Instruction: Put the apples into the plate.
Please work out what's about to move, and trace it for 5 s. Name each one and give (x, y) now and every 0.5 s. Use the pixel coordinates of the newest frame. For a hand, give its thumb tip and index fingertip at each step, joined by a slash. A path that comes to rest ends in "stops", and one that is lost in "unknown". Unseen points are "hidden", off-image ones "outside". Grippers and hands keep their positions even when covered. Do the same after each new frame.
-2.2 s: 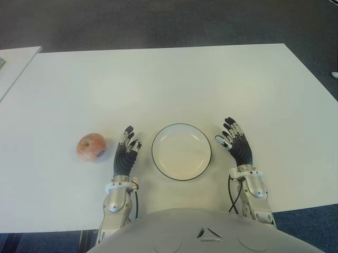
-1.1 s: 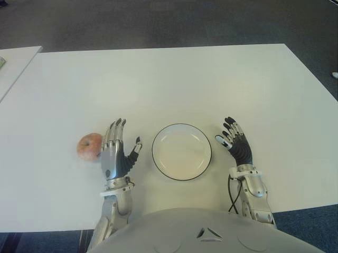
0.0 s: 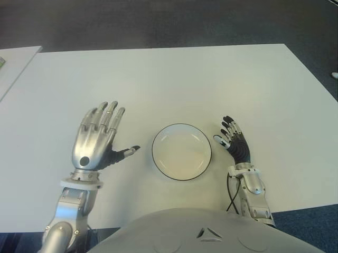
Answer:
red apple: hidden hidden (91, 147) (91, 147) (91, 147) (92, 146) (92, 146) (91, 144) (89, 142) (86, 141) (85, 140)
left robot hand: (139, 147)/(124, 108) (126, 146)/(108, 113) (115, 145)/(96, 117) (109, 147)/(88, 121) (108, 150)/(88, 126) (110, 153)/(91, 130) (114, 155)/(95, 131) (116, 152)/(97, 129) (116, 149)/(99, 126) (115, 147)/(98, 124) (115, 147)/(97, 123)
right robot hand: (214, 137)/(224, 118) (216, 137)/(226, 118) (219, 138)/(229, 118) (224, 137)/(233, 118) (230, 136)/(236, 118) (234, 134)/(239, 117) (237, 132)/(241, 116) (239, 131)/(243, 115) (242, 130)/(247, 114) (249, 126)/(254, 109) (248, 126)/(254, 109)

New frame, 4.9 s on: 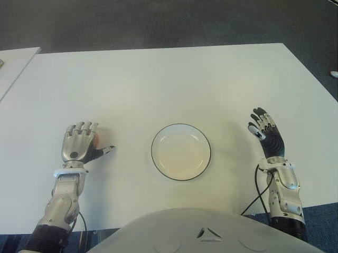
red apple: (85, 140) (85, 140) (82, 143) (78, 146) stops
left robot hand: (115, 147)/(97, 123) (114, 147)/(97, 122) (109, 152)/(94, 126) (104, 155)/(88, 130) (101, 153)/(83, 127) (98, 151)/(78, 124) (95, 148)/(73, 121) (91, 150)/(69, 123) (89, 154)/(67, 129) (91, 155)/(69, 130) (92, 156)/(70, 132)
right robot hand: (248, 126)/(254, 109) (249, 125)/(254, 106) (248, 124)/(254, 105) (246, 124)/(253, 104) (245, 124)/(253, 104) (244, 124)/(252, 104) (243, 125)/(250, 104) (243, 124)/(250, 103) (245, 123)/(252, 102) (247, 122)/(254, 101) (249, 122)/(255, 101)

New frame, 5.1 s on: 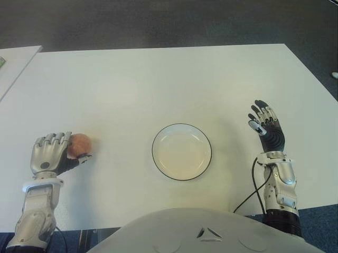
red apple: (77, 146) (77, 142) (77, 139) (76, 136) (77, 135) (80, 135) (93, 135) (116, 126) (144, 119) (169, 116) (182, 122)
left robot hand: (92, 156)/(70, 132) (92, 152)/(70, 129) (92, 147)/(69, 126) (92, 144)/(70, 123) (92, 143)/(71, 122) (95, 142)/(73, 123) (108, 142)/(86, 123) (130, 136)/(111, 113) (157, 133)/(140, 104) (181, 133)/(167, 99) (192, 141)/(181, 104)
right robot hand: (249, 122)/(255, 101) (253, 121)/(257, 101) (256, 120)/(260, 100) (259, 118)/(261, 99) (260, 117)/(262, 97) (260, 117)/(262, 97) (259, 117)/(261, 97) (258, 117)/(260, 98) (255, 118)/(258, 99) (252, 120)/(256, 100) (247, 124)/(253, 103)

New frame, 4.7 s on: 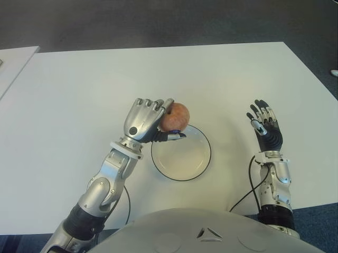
red apple: (174, 118) (186, 125) (189, 130) (187, 133) (185, 134) (185, 134) (184, 135) (184, 136) (183, 137) (183, 141) (184, 146)
left robot hand: (186, 136)/(173, 100) (197, 145)/(186, 107) (200, 149)/(190, 113) (197, 151)/(187, 117) (195, 151)/(186, 118) (195, 152)/(185, 118) (195, 151)/(185, 119) (194, 152)/(184, 120) (192, 153)/(183, 121) (193, 154)/(185, 121) (194, 153)/(187, 118)
right robot hand: (251, 121)/(256, 101) (244, 126)/(251, 105) (241, 130)/(249, 108) (242, 131)/(250, 109) (242, 132)/(251, 109) (243, 132)/(251, 109) (243, 131)/(252, 108) stops

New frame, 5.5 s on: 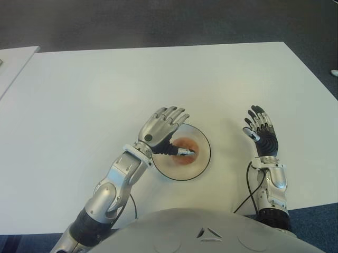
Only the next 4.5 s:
red apple: (185, 151) (186, 145) (186, 145) (187, 144) (186, 147) (188, 142) (187, 147) (187, 145) stops
left robot hand: (195, 153)/(189, 115) (167, 137)/(154, 116) (145, 130)/(130, 121) (140, 131)/(127, 124) (143, 133)/(130, 125) (148, 144)/(139, 132) (151, 144)/(142, 128) (150, 145)/(142, 130) (149, 147)/(141, 132) (149, 149)/(140, 134)
right robot hand: (243, 129)/(252, 106) (244, 129)/(253, 106) (244, 128)/(252, 106) (243, 129)/(250, 108) (241, 130)/(247, 110) (230, 146)/(229, 117) (231, 144)/(229, 114) (232, 146)/(230, 115) (234, 147)/(232, 115) (235, 148)/(234, 116)

